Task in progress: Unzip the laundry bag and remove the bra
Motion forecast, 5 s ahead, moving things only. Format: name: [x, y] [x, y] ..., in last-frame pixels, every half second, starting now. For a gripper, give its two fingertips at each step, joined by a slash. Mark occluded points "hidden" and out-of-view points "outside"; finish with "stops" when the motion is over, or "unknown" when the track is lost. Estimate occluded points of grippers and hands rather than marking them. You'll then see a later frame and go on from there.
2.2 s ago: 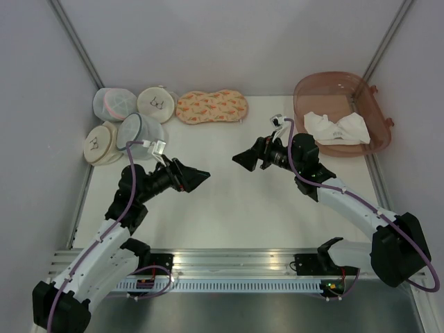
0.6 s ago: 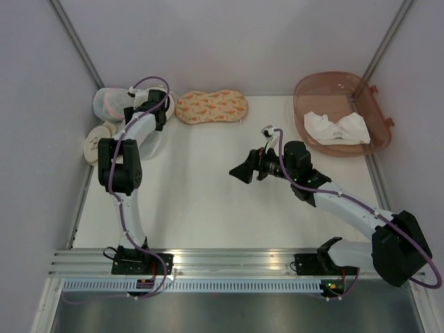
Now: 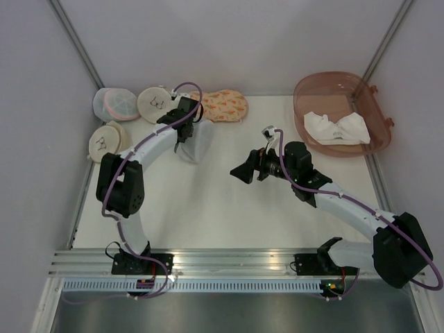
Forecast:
white mesh laundry bag with grey-blue zipper: [195, 141] [225, 164] [235, 184] [230, 171] [228, 163] [228, 162] [228, 164] [236, 164] [247, 166] [223, 191] [225, 190]
robot's left gripper: [176, 134]/[176, 134] [206, 158]/[206, 158] [231, 181]/[231, 181] [228, 171]/[228, 171] [228, 163]/[228, 163] [229, 161]/[229, 161] [230, 160]/[228, 155] [219, 139]/[223, 131] [203, 147]/[218, 139] [206, 157]/[219, 149] [205, 178]/[217, 166]
robot's right gripper: [231, 172]/[244, 165] [247, 155]/[266, 153] [276, 136]/[299, 140] [257, 152]/[276, 147] [252, 173]/[264, 166] [246, 169]/[250, 166] [251, 169]/[251, 169] [261, 160]/[261, 160] [264, 164]/[264, 164] [237, 188]/[237, 188] [242, 181]/[242, 181]

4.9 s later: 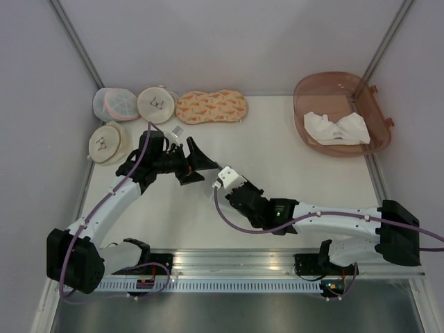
white mesh laundry bag with grey-blue zipper: [225, 191] [225, 184] [221, 186] [221, 183] [218, 185] [213, 188] [209, 185] [208, 184] [209, 183] [210, 184] [211, 186]
robot's left gripper: [205, 177]/[217, 166] [209, 183]/[221, 168] [211, 176]/[221, 161] [220, 167]/[220, 167] [219, 171]/[219, 171] [207, 176]/[207, 176] [199, 171]/[199, 171] [199, 173]/[199, 173] [198, 174]/[198, 174] [199, 176]/[199, 176] [199, 178]/[199, 178]
robot's right gripper: [241, 182]/[241, 182] [237, 180]/[237, 180] [231, 189]/[231, 189] [232, 188]/[232, 188] [228, 188]/[252, 172] [226, 184]/[243, 176] [212, 200]/[224, 193] [210, 195]/[220, 190] [209, 191]/[217, 187] [213, 186]/[216, 185] [219, 184]/[219, 184]

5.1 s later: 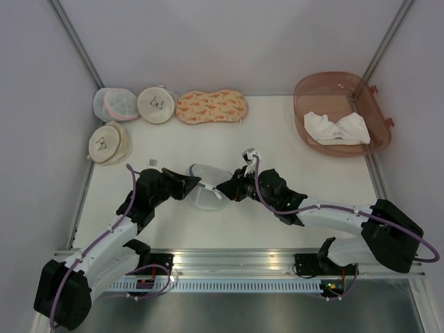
white mesh laundry bag with grey-blue zipper: [211, 187] [211, 187] [211, 187] [211, 187] [211, 187] [211, 187] [212, 188] [212, 191] [221, 187] [227, 181] [233, 175]
robot's left gripper: [199, 178]/[199, 178] [199, 178]/[199, 178] [200, 179]/[200, 179] [200, 179]/[200, 179] [200, 178]/[200, 178] [201, 179]/[201, 179] [201, 180]/[201, 180] [199, 183]/[199, 183] [209, 186]/[209, 186] [217, 166]/[224, 159] [197, 179]/[208, 171]
robot's right gripper: [217, 186]/[220, 185] [215, 196]/[222, 192] [218, 200]/[225, 196] [214, 196]/[219, 194] [213, 191]/[217, 189] [218, 189]/[218, 189] [223, 193]/[223, 193] [235, 196]/[235, 196] [249, 190]/[249, 190] [260, 183]/[260, 183] [249, 189]/[249, 189]

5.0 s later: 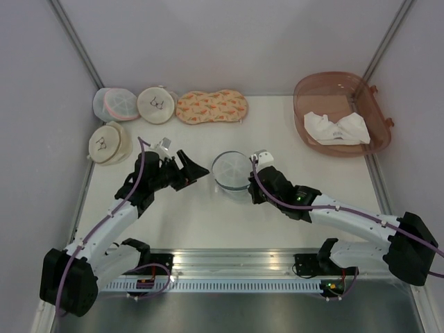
white mesh laundry bag with grey-blue zipper: [233, 176] [228, 178] [225, 181] [223, 181] [225, 178] [231, 176] [232, 174] [229, 173] [226, 171] [224, 171] [222, 170]
robot's left gripper: [197, 179]/[208, 171] [202, 198]/[213, 187] [216, 195]/[217, 194] [216, 185]/[216, 185] [213, 181]/[213, 181] [220, 179]/[220, 179] [209, 174]/[222, 169] [183, 170]/[201, 163] [191, 186]/[206, 176] [195, 187]/[209, 177] [196, 188]/[210, 178]
robot's right gripper: [249, 189]/[249, 189] [218, 206]/[218, 206] [217, 205]/[217, 205] [226, 204]/[226, 204] [248, 195]/[248, 195] [263, 166]/[263, 166] [267, 160]/[267, 160] [246, 179]/[263, 173] [245, 188]/[256, 184] [241, 186]/[249, 183] [242, 178]/[242, 178]

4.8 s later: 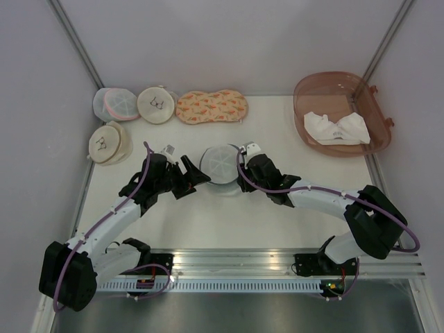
white mesh laundry bag with grey-blue zipper: [223, 170] [221, 170] [220, 175] [218, 180] [215, 182] [212, 180] [214, 175] [223, 171] stops
robot's left gripper: [196, 189]/[209, 178] [204, 196]/[216, 185] [211, 188]/[221, 174] [216, 176]/[218, 173] [213, 170]/[213, 170] [210, 171]/[210, 171] [215, 171]/[215, 171] [209, 169]/[218, 165] [182, 164]/[195, 157] [178, 170]/[191, 161] [177, 174]/[190, 164]
robot's right gripper: [238, 181]/[244, 178] [238, 178]/[238, 178] [227, 186]/[227, 186] [223, 193]/[223, 193] [226, 192]/[226, 192] [233, 195]/[233, 195] [244, 185]/[244, 185] [255, 176]/[255, 176] [245, 175]/[264, 165] [212, 168]/[228, 158] [215, 162]/[226, 155]

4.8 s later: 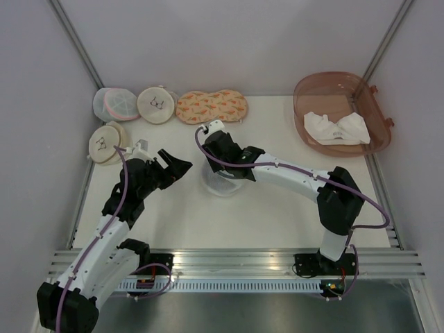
white mesh laundry bag with grey-blue zipper: [224, 169] [224, 169] [224, 169] [224, 169] [224, 169] [227, 168] [229, 167] [228, 167] [232, 167] stops
robot's right gripper: [214, 161]/[226, 154] [213, 161]/[225, 155] [212, 163]/[222, 158] [217, 165]/[217, 165] [211, 166]/[221, 161] [217, 172]/[220, 170] [218, 171]/[222, 169] [221, 173]/[221, 173] [221, 172]/[221, 172] [222, 166]/[222, 166] [218, 176]/[225, 172]

